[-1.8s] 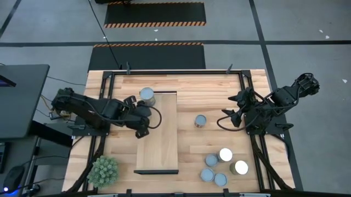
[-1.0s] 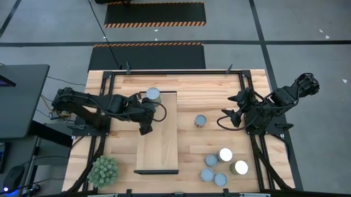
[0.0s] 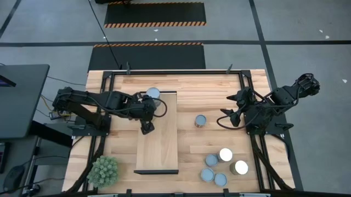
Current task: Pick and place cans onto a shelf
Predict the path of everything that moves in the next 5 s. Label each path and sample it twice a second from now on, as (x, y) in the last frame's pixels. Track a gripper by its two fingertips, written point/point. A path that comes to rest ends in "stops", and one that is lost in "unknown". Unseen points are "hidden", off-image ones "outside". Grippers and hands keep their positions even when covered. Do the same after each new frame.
robot's left gripper: (152, 114)/(152, 115) (153, 113)/(155, 117) (156, 102)/(158, 105) (155, 97)/(156, 103) (152, 98)/(152, 104) (150, 95)/(149, 105) (151, 98)/(150, 105) (150, 98)/(150, 104) (150, 97)/(149, 102) (150, 98)/(150, 103) (157, 91)/(158, 97)

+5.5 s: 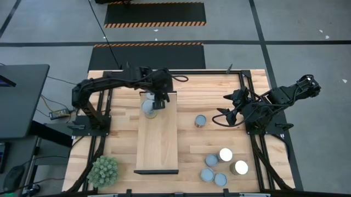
robot's left gripper: (166, 92)/(166, 97) (161, 92)/(162, 97) (159, 92)/(160, 98) (164, 96)/(164, 102) (161, 104)/(161, 110) (163, 99)/(163, 105) (159, 91)/(160, 97) (156, 90)/(158, 95) (168, 101)/(169, 107) (173, 120)/(172, 126) (166, 125)/(166, 132)
robot's right gripper: (217, 109)/(223, 97) (217, 108)/(223, 97) (217, 108)/(223, 97) (217, 109)/(223, 97) (217, 108)/(223, 96) (216, 107)/(223, 96) (216, 108)/(222, 96) (216, 108)/(222, 96) (216, 109)/(222, 97) (216, 116)/(221, 104) (219, 143)/(220, 129)

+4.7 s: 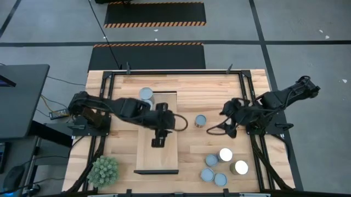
tall can with shiny lid: (224, 155) (224, 155) hidden hidden hidden hidden hidden hidden (222, 145) stops
robot's left gripper: (172, 125)/(172, 131) (161, 122)/(161, 129) (158, 119)/(159, 126) (158, 119)/(158, 125) (158, 118)/(158, 125) (158, 118)/(158, 125) stops
robot's right gripper: (216, 127)/(219, 115) (224, 151)/(223, 137) (230, 159)/(232, 146) (232, 162)/(235, 149) (230, 162)/(235, 149) (228, 165)/(233, 152) (220, 157)/(225, 144) (214, 148)/(217, 135) (207, 138)/(211, 126) (221, 136)/(226, 124) (234, 145)/(239, 133)

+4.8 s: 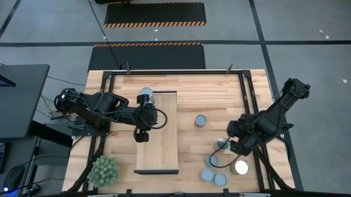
tall can with shiny lid: (221, 145) (221, 145) (218, 142) (209, 138) (199, 134) (196, 132) (196, 132) (196, 132) (196, 132) (196, 132) hidden
robot's left gripper: (157, 116)/(157, 123) (157, 115)/(157, 122) (157, 115)/(157, 122) (157, 115)/(157, 122) (158, 115)/(158, 122) (163, 115)/(164, 122) (178, 121)/(178, 128) (185, 125)/(185, 131) (198, 128)/(198, 134) (206, 130)/(206, 136) (202, 135)/(201, 140)
robot's right gripper: (229, 142)/(234, 129) (235, 145)/(240, 134) (226, 147)/(232, 137) (214, 142)/(219, 131) (203, 137)/(208, 126) (206, 138)/(211, 128) (212, 133)/(218, 123) (215, 128)/(219, 118) (223, 111)/(225, 105) (227, 101)/(232, 94) (229, 97)/(237, 90)

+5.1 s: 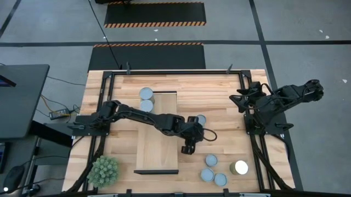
robot's left gripper: (200, 135)/(199, 141) (196, 135)/(195, 140) (196, 134)/(195, 139) (195, 135)/(195, 136) (193, 130)/(193, 130) (197, 125)/(197, 125) (177, 128)/(177, 128) (159, 132)/(159, 132) (155, 127)/(155, 127) (155, 128)/(155, 128) (156, 123)/(156, 123)
robot's right gripper: (229, 97)/(237, 91) (227, 97)/(235, 91) (226, 99)/(234, 92) (226, 99)/(234, 92) (226, 99)/(234, 92) (226, 99)/(234, 92) (226, 99)/(233, 92) (225, 99)/(232, 93) (220, 101)/(227, 93) (218, 113)/(221, 101) (218, 114)/(221, 102)

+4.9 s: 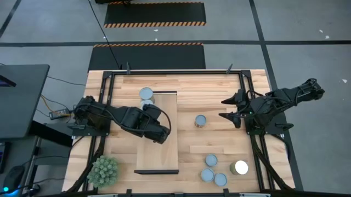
tall can with yellow-green label: (147, 109) (147, 109) (147, 109) (147, 109) hidden hidden hidden (140, 109) stops
robot's left gripper: (156, 124)/(156, 124) (155, 120)/(158, 122) (154, 126)/(155, 129) (155, 123)/(156, 126) (157, 119)/(158, 119) (161, 120)/(162, 120) (160, 121)/(163, 124) (160, 112)/(163, 116) (141, 92)/(145, 95) (129, 88)/(133, 90) (125, 92)/(129, 94)

